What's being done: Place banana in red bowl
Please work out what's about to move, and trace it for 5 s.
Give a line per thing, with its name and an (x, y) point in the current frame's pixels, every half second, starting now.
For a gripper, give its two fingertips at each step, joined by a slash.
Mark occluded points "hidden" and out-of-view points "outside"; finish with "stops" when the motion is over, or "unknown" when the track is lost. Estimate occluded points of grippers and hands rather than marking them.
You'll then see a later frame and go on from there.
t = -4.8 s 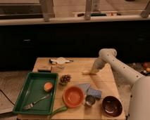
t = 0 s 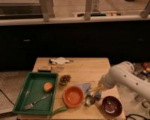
yellow banana: (97, 89) (98, 92) (89, 90) (84, 91) (80, 92) (77, 94) (75, 95) stops
robot's right gripper: (101, 88)/(100, 88) (102, 91)/(101, 90) (93, 88)/(92, 88) (87, 88)/(87, 87) (83, 90)/(82, 90) (81, 93)/(78, 91) (84, 97)/(72, 89) (85, 98)/(70, 89) (86, 96)/(70, 87) (89, 91)/(73, 82) (92, 85)/(77, 74)

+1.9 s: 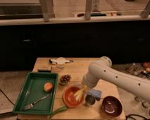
yellow banana: (80, 92) (77, 94) (75, 95) stops
robot's right gripper: (84, 90)/(83, 89) (81, 92)/(79, 91) (83, 96)/(73, 90) (85, 98)/(70, 89) (85, 97)/(70, 88) (88, 93)/(72, 83) (91, 86)/(76, 76) (93, 84)/(78, 73) stops

